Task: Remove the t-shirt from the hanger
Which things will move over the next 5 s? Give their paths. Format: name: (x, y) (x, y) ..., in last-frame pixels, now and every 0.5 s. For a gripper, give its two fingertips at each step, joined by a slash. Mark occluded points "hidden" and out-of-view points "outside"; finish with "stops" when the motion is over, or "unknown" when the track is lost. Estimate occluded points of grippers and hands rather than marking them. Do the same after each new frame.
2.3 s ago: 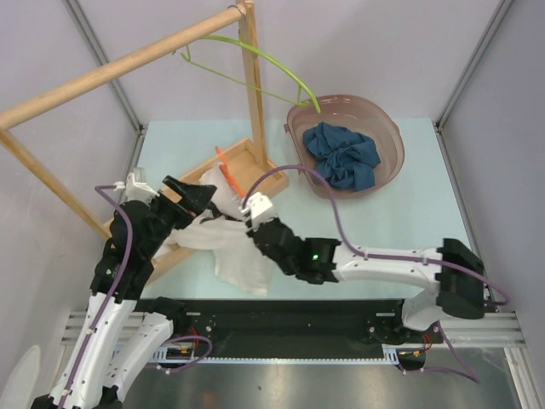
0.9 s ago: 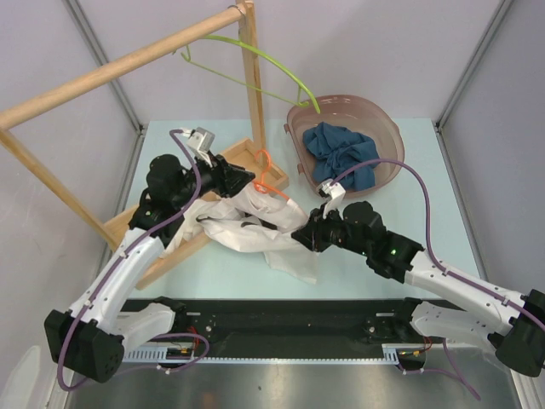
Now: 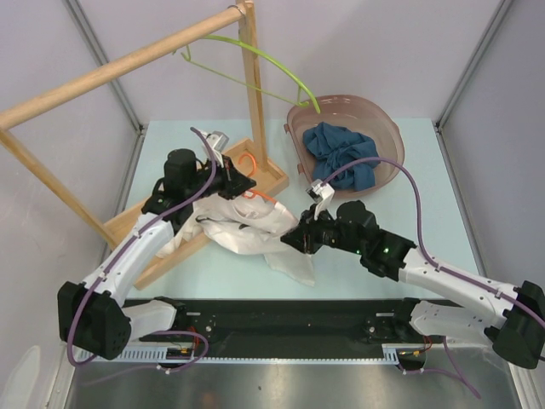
white t-shirt: (242, 228) (237, 219) (239, 217) (245, 214) (250, 217) (244, 221) (234, 223) (235, 224) (237, 225) (243, 225) (247, 224)
orange hanger: (242, 199) (223, 185) (221, 185) (218, 182) (215, 181) (218, 183) (232, 191) (238, 196) (247, 197) (291, 195) (336, 189)
robot's left gripper: (254, 182)/(254, 182) (222, 165)/(222, 165) (218, 165)/(218, 165) (210, 166)/(210, 166) (205, 166)/(205, 166) (207, 165)/(207, 165) (238, 172)/(238, 172) (250, 177)/(250, 177) (250, 177)/(252, 178) (246, 174)/(255, 179) (234, 171)/(245, 174)
robot's right gripper: (281, 238)/(284, 236) (276, 240)/(296, 229) (297, 221)/(297, 221) (333, 219)/(333, 219) (351, 232)/(351, 232) (303, 233)/(328, 230) (273, 242)/(295, 228) (273, 226)/(291, 216) (276, 227)/(279, 225) (335, 232)/(338, 231) (377, 239)/(379, 238)

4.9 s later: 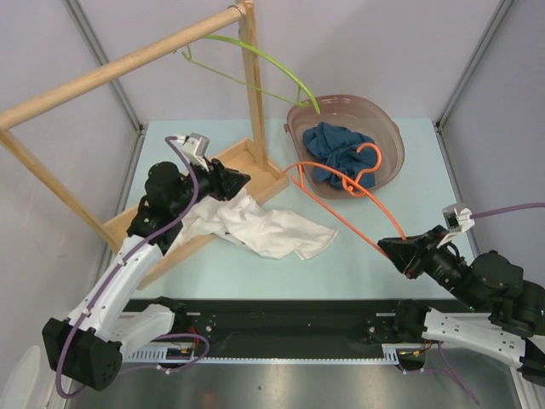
white t-shirt: (247, 224) (247, 224) (247, 224) (247, 224) (247, 224) (247, 224) (247, 224) (247, 224) (245, 223) (245, 222) (251, 212)
orange hanger: (347, 194) (280, 158) (223, 84) (205, 55) (214, 61) (231, 63) (241, 65) (238, 66) stops
robot's left gripper: (239, 172)/(249, 176) (193, 170)/(219, 167) (154, 174)/(184, 161) (159, 175)/(187, 162) (160, 175)/(188, 162) (163, 175)/(190, 162) (166, 174)/(193, 163) stops
robot's right gripper: (378, 240)/(381, 239) (318, 206)/(321, 204) (259, 133)/(262, 131) (237, 100)/(240, 100) (242, 102)/(245, 102) (240, 116)/(267, 116) (274, 193)/(303, 185) (244, 256)/(261, 232) (228, 244)/(242, 221) (235, 226)/(242, 217) (249, 208)/(250, 207)

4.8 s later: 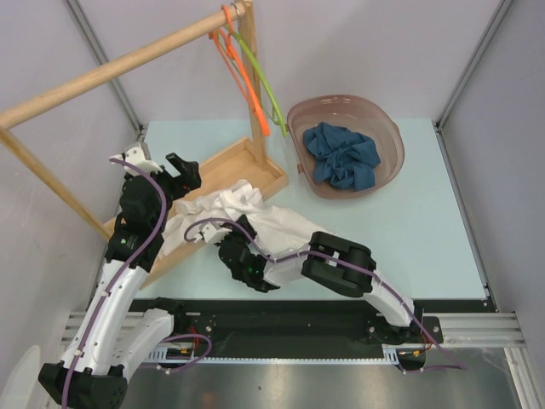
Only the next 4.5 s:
white t-shirt: (245, 220) (260, 201) (290, 214) (318, 200) (338, 124) (335, 151) (333, 157) stops
robot's left gripper: (168, 174)/(195, 163) (169, 174)/(196, 163) (171, 175)/(197, 164) (172, 174)/(199, 163) (173, 174)/(199, 163) (174, 174)/(200, 164) (176, 174)/(202, 164) (177, 174)/(203, 164) (190, 175)/(217, 168) (234, 200)/(261, 207)
robot's right gripper: (242, 215)/(243, 214) (268, 192)/(270, 191) (301, 199)/(303, 199) (338, 178)/(339, 179) (363, 81)/(363, 82) (350, 130)/(351, 131) (346, 137)/(355, 144) (369, 132)/(395, 146) (313, 185)/(344, 184) (309, 242)/(333, 242)

